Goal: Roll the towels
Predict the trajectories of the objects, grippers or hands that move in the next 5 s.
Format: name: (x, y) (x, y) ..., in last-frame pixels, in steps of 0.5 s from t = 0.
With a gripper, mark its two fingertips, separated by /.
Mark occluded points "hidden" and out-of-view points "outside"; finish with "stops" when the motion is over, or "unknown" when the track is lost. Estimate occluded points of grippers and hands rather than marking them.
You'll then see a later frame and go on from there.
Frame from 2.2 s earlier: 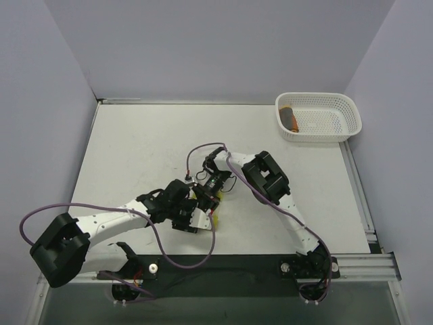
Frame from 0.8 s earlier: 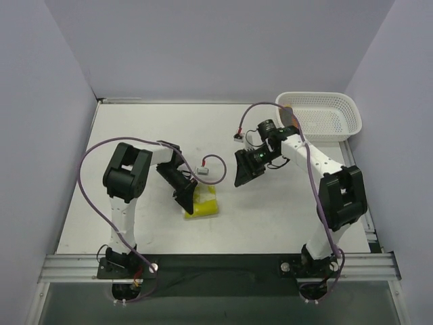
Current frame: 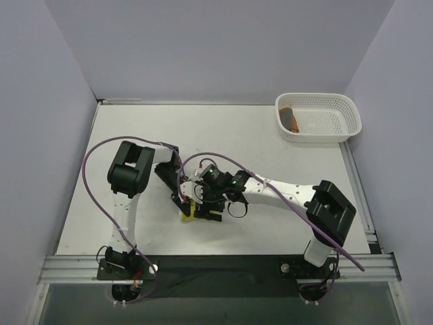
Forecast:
yellow towel: (198, 207) (196, 205) (197, 218) (197, 215) (198, 213) (198, 210) (198, 208) (197, 200) (197, 198) stops
robot's left gripper: (190, 215)/(190, 215) (188, 214)/(189, 214) (177, 177)/(178, 182) (151, 170)/(156, 179) (186, 211)/(182, 231) (193, 214)/(192, 217) (192, 212)/(191, 214) (192, 197)/(192, 198) (191, 196)/(192, 196) (191, 196)/(192, 196) (183, 192)/(185, 191)
robot's right gripper: (208, 217)/(208, 199) (204, 215)/(203, 210) (205, 226)/(205, 222) (205, 222)/(206, 220) (204, 218)/(206, 219) (205, 216)/(207, 216) (217, 189)/(223, 188) (233, 189)/(240, 182) (208, 208)/(211, 190) (202, 205)/(202, 190) (201, 201)/(202, 194)

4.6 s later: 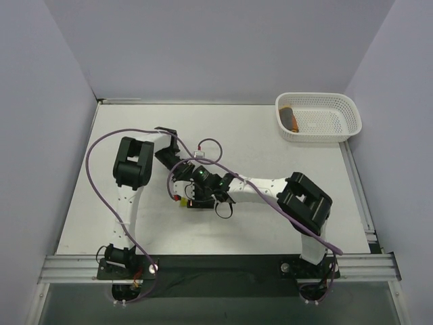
yellow towel: (197, 198) (195, 196) (195, 196) (196, 197) (196, 197) hidden hidden (223, 175) (277, 130) (317, 104) (311, 115)
robot's left gripper: (191, 195)/(191, 196) (177, 192)/(180, 190) (180, 196)/(184, 192) (185, 196)/(185, 196) (186, 193)/(186, 193) (185, 192)/(186, 192) (185, 192)/(186, 191) (171, 181)/(174, 176) (168, 158)/(175, 160) (176, 165)/(184, 167) (174, 168)/(182, 168)
robot's right gripper: (202, 202)/(202, 191) (201, 202)/(202, 194) (201, 202)/(203, 195) (203, 207)/(206, 194) (204, 209)/(205, 193) (202, 203)/(204, 185) (202, 198)/(203, 190) (210, 194)/(212, 189) (262, 144)/(268, 143) (313, 109)/(319, 109) (306, 124)/(313, 124)

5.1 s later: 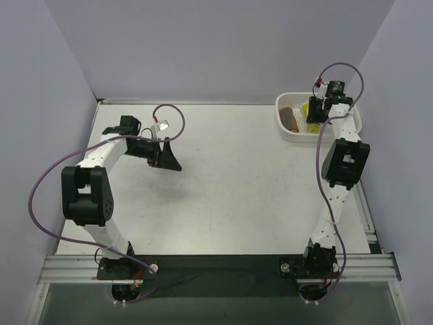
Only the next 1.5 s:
yellow towel: (310, 118) (302, 120) stops
robot's left gripper: (174, 168)/(181, 168) (172, 165)/(180, 165) (171, 165)/(180, 164) (170, 160)/(179, 160)
robot's right gripper: (307, 122)/(313, 122) (300, 124)/(306, 124) (296, 124)/(308, 124) (296, 125)/(314, 124)

